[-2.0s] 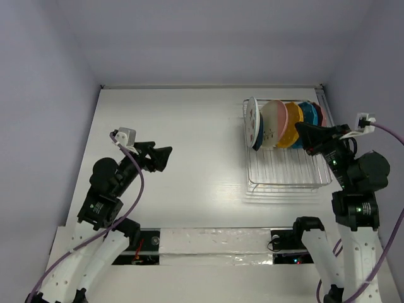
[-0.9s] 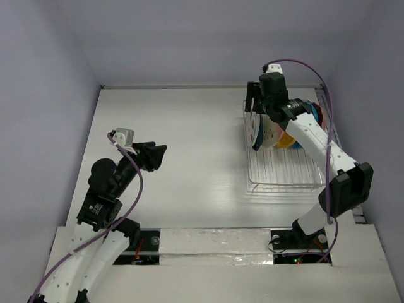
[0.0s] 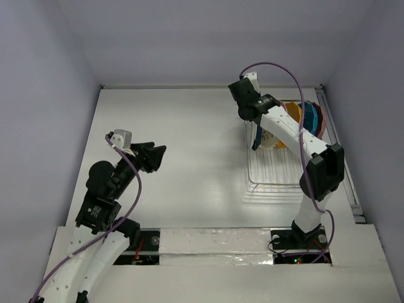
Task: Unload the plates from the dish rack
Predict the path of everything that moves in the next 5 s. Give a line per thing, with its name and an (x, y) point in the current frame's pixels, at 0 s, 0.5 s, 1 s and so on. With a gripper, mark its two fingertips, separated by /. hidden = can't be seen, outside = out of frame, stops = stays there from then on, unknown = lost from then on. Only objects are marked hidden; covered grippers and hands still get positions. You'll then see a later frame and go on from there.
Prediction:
white watermelon-pattern plate: (252, 121) (251, 116) (228, 104) (162, 113) (144, 124) (147, 130) (151, 134) stops
left gripper: (154, 143)/(166, 146) (153, 143)/(166, 146) (151, 142)/(163, 145) (147, 142)/(159, 145) (145, 142)/(158, 145) (145, 142)/(158, 145) (145, 142)/(158, 145) (145, 142)/(156, 144) (145, 143)/(150, 143) (144, 143)/(152, 144) (143, 143)/(153, 144)
right gripper: (248, 119)/(254, 119) (249, 114)/(254, 114) (234, 104)/(238, 106) (173, 105)/(176, 109) (155, 118)/(158, 121) (156, 124)/(159, 127) (157, 129)/(167, 134) (177, 128)/(186, 131) (230, 120)/(235, 123) (245, 125)/(252, 126) (251, 126)/(257, 126)

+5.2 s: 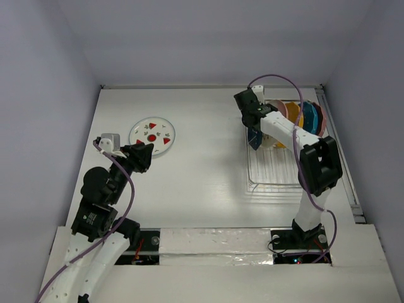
dark blue leaf-shaped plate: (255, 128) (250, 118) (231, 108) (207, 124) (203, 130) (205, 135) stops
cream and pink plate: (273, 124) (271, 124) (270, 124) (270, 124) (270, 124) (270, 124) (270, 124) (270, 124) (270, 124) (271, 123) (274, 115)
right gripper: (251, 126)/(256, 126) (250, 118)/(255, 118) (239, 111)/(243, 112) (214, 123)/(217, 124) (211, 128)/(214, 131) (210, 134)/(213, 138) (230, 125)/(233, 128) (259, 126)/(264, 130) (273, 132)/(279, 136) (275, 128)/(279, 131) (280, 122)/(283, 124)

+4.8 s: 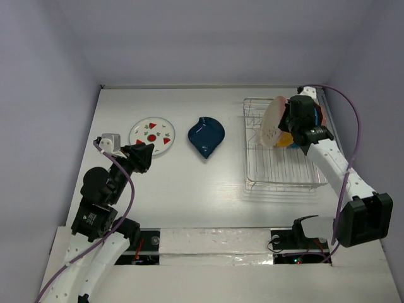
cream and pink plate: (274, 122) (275, 102) (181, 117) (153, 127) (151, 130) (153, 133) stops
right gripper: (278, 126)/(282, 128) (283, 112)/(285, 116) (192, 116)/(194, 118) (164, 123)/(167, 126) (161, 127)/(167, 130) (161, 133)/(171, 137) (168, 136)/(178, 138) (197, 132)/(201, 135) (269, 122)/(275, 126) (285, 123)/(291, 126) (285, 124)/(289, 126)

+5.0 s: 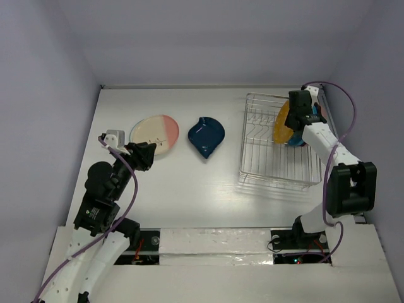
yellow dotted plate: (286, 121) (296, 117) (228, 117) (177, 181) (179, 184) (182, 187) stops
right gripper: (285, 124)/(289, 126) (298, 123)/(301, 125) (241, 119)/(244, 123) (187, 175)/(191, 177) (190, 181)/(194, 182) (194, 184)/(204, 186) (238, 140)/(243, 149) (284, 125)/(290, 130) (297, 121)/(303, 124) (298, 123)/(303, 125) (303, 128)/(306, 130)

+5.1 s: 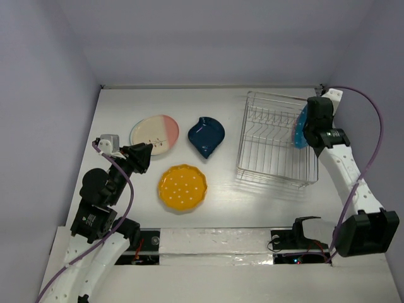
teal dotted plate: (306, 124) (251, 134) (199, 155) (177, 181) (180, 183) (182, 184) stops
right gripper: (304, 129)/(307, 131) (259, 136)/(262, 139) (212, 152)/(216, 154) (189, 176)/(193, 177) (192, 179)/(196, 181) (193, 179)/(199, 182) (197, 179)/(206, 182) (222, 164)/(227, 169) (287, 129)/(292, 134) (304, 127)/(311, 132) (307, 129)/(311, 132)

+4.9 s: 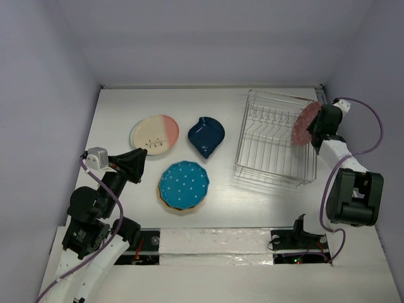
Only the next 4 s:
pink dotted plate: (307, 123) (307, 126) (307, 126) (283, 111) (219, 140) (182, 177) (181, 179) (182, 184) (182, 184)
right gripper: (307, 129)/(312, 132) (306, 132)/(309, 134) (303, 131)/(307, 133) (284, 120)/(287, 123) (228, 140)/(231, 143) (189, 173)/(193, 175) (185, 177)/(193, 180) (188, 189)/(198, 193) (208, 176)/(213, 185)

